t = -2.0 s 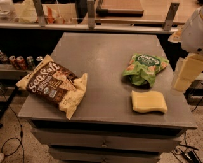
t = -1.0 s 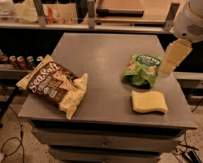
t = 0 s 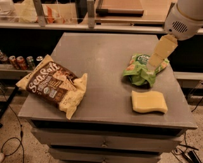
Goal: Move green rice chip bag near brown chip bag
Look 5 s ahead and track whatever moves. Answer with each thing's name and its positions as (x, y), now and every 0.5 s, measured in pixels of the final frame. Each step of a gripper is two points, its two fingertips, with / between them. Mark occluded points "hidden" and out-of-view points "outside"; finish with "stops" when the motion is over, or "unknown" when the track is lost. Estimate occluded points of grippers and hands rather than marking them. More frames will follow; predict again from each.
green rice chip bag: (145, 69) (145, 69) (145, 69) (145, 69) (145, 68) (146, 68) (145, 67) (146, 66) (149, 60) (149, 54) (140, 47)
robot gripper: (150, 68)/(174, 32) (141, 66)/(172, 39) (128, 62)/(169, 52) (126, 65)/(172, 57) (127, 68)/(171, 63) (127, 70)/(166, 68) (128, 71)/(160, 70) (129, 69)/(156, 69) (135, 63)/(158, 62) (137, 57)/(157, 54) (130, 48)/(150, 45)

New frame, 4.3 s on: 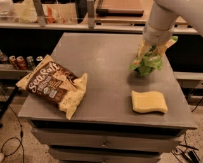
green rice chip bag: (152, 56) (143, 49) (134, 42) (124, 37) (111, 36) (98, 35) (83, 36) (67, 40) (59, 42) (61, 42) (62, 41)
robot gripper: (139, 60)/(160, 57) (132, 51)/(152, 48) (126, 43)/(145, 39) (118, 37)/(135, 32) (106, 35)/(122, 30) (93, 34)/(109, 29) (79, 36)/(94, 30) (62, 39)/(79, 33) (53, 41)/(70, 35) (54, 40)/(71, 35) (55, 40)/(72, 35)

